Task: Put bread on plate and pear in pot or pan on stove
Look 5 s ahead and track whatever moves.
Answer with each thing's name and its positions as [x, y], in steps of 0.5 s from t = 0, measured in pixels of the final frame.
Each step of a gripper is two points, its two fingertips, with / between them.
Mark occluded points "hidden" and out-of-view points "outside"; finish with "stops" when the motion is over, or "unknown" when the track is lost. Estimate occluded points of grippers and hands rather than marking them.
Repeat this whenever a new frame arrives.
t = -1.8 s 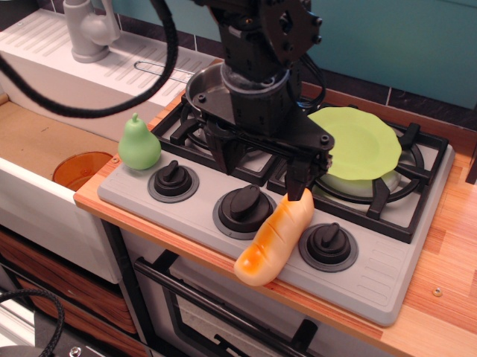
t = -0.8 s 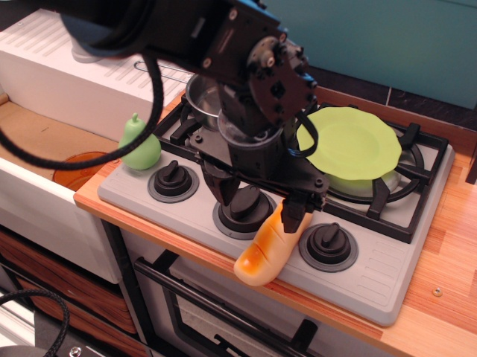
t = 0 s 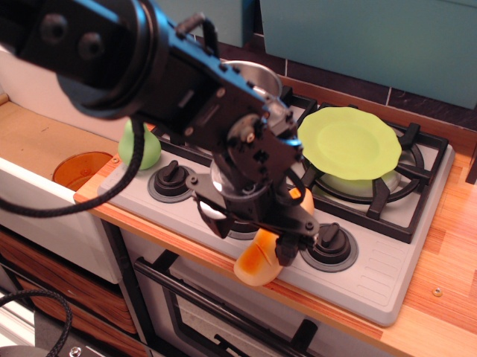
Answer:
toy bread loaf: [275, 238] [274, 237] [279, 233] [287, 220] [304, 171] [322, 121] [343, 125] [353, 138] [356, 144] stops
black robot gripper: [222, 237]/[285, 265] [228, 244]/[287, 272] [240, 242]/[294, 268] [254, 230]/[303, 254] [271, 184]/[320, 204] [288, 139]/[337, 154] [307, 130]/[360, 146] [306, 127]/[366, 147] [267, 102]/[328, 122] [206, 78]/[264, 97] [156, 75]/[215, 94]

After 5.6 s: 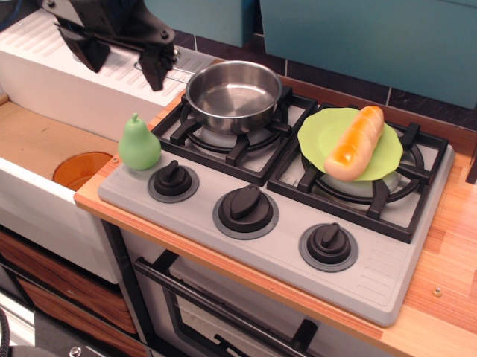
green toy pear: [139, 145] [139, 145] [139, 145] [139, 145] [139, 145] [139, 129] [168, 80] [220, 53] [239, 59] [246, 87] [251, 90]
black robot gripper: [96, 71]/[157, 91] [101, 96]/[157, 113] [105, 121]/[157, 134] [110, 143]/[158, 154] [117, 155]/[163, 165] [118, 144]/[163, 153] [143, 94]/[193, 105] [193, 68]/[245, 78] [214, 74]/[262, 84] [212, 81]/[266, 94] [231, 75]/[292, 86]

